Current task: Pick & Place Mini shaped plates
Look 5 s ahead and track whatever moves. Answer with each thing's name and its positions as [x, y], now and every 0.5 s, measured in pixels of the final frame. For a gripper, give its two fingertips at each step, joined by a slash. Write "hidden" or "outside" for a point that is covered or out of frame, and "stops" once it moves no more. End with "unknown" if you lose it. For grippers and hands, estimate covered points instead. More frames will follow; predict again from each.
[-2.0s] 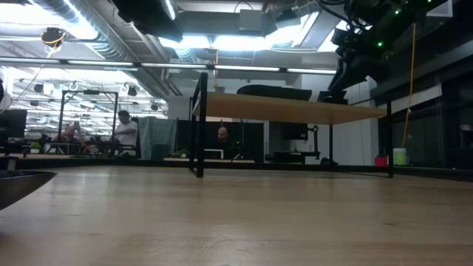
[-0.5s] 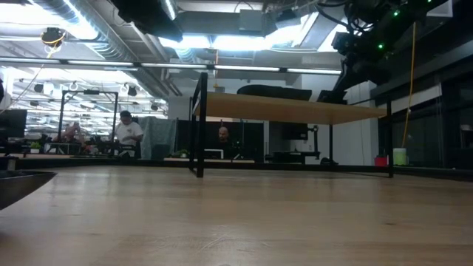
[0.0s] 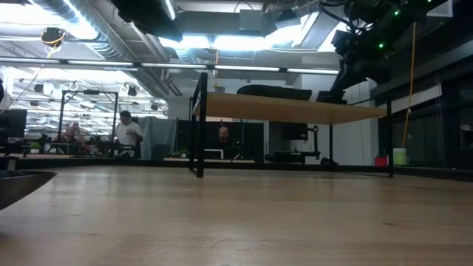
robot's left gripper: [182, 41]/[180, 38] [182, 41]/[180, 38] [181, 39]/[179, 35] [149, 25]/[145, 18] outside outside outside outside outside outside outside
robot's right gripper: [333, 90]/[332, 89] [334, 92]/[334, 91] [328, 82]/[327, 83] [334, 44]/[325, 53] [339, 27]/[325, 39] [344, 31]/[327, 44] [345, 17]/[326, 33] [342, 18]/[323, 34] [342, 18]/[323, 34] [341, 17]/[323, 32] outside/[310, 4]

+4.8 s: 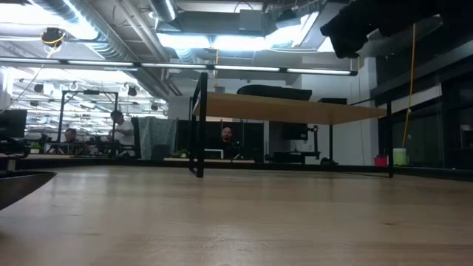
black square dish: hidden hidden [213, 38] [235, 61] [233, 63] [228, 63] [223, 63] [226, 55] [236, 48] [257, 40] [298, 13]
robot's left gripper: outside outside [186, 0]/[186, 0] [215, 22]/[215, 21] [202, 30]/[201, 30] [185, 36]/[184, 35] [198, 36]/[198, 36] [211, 22]/[211, 22] [211, 23]/[210, 22] [234, 22]/[229, 15] [209, 30]/[203, 27]
robot's right gripper: [337, 7]/[319, 23] outside outside [251, 7]/[229, 26] [253, 15]/[230, 35] [246, 22]/[225, 40] [236, 8]/[217, 27] [248, 14]/[229, 31] [240, 22]/[239, 23] [259, 12]/[258, 12] outside

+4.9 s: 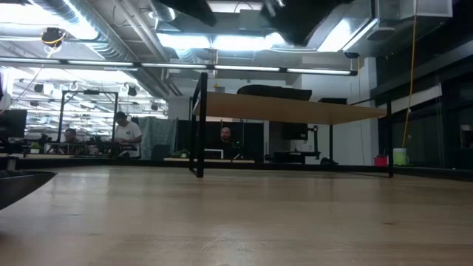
black square dish: [297, 13] [302, 13] [296, 47] [294, 63] [292, 73] [291, 83] [292, 90] [293, 94] stops
robot's left gripper: [213, 24]/[206, 21] [199, 55]/[194, 53] [184, 58]/[179, 56] [178, 72]/[174, 69] [178, 72]/[173, 69] [178, 72]/[173, 69] [178, 72]/[173, 69] [178, 71]/[174, 68] [178, 71]/[174, 68] [172, 79]/[169, 74] [171, 79]/[169, 74]
robot's right gripper: outside outside [292, 44]/[292, 44] [284, 78]/[283, 78] [289, 84]/[289, 84] [289, 85]/[289, 84] [291, 74]/[288, 72] [320, 19]/[314, 25] [337, 23]/[330, 31] [376, 25]/[365, 33] [392, 32]/[381, 39]

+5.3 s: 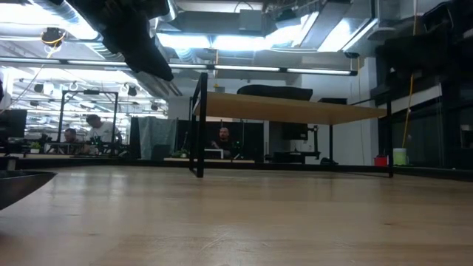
robot's left gripper: [170, 79]/[168, 74] [166, 78]/[162, 72] [138, 64]/[130, 52] [85, 27]/[69, 9] [24, 30]/outside outside outside outside outside outside outside
robot's right gripper: [387, 44]/[378, 50] [376, 56]/[370, 60] [370, 60]/[367, 64] stops

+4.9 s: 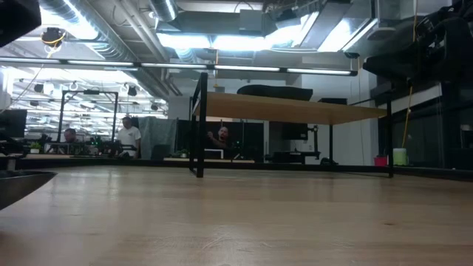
black leaf-shaped dish: [9, 188] hidden hidden [35, 184] [85, 117] [161, 41] [214, 35] [245, 48] [254, 63] [259, 74] [257, 83]
robot's left gripper: outside outside outside outside [3, 90]/[3, 90] [132, 7]/[132, 7] [199, 17]/[199, 17] [225, 45]/[225, 45] [236, 60]/[236, 60] [239, 70]/[239, 70] [235, 79]/[235, 79]

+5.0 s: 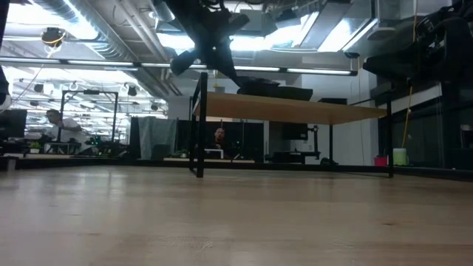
robot's left gripper: [235, 79]/[235, 79] [235, 81]/[235, 81] [236, 80]/[236, 80] [237, 79]/[235, 81] [240, 70]/[237, 73] [220, 59]/[217, 60] [145, 26]/[138, 19] outside outside outside outside

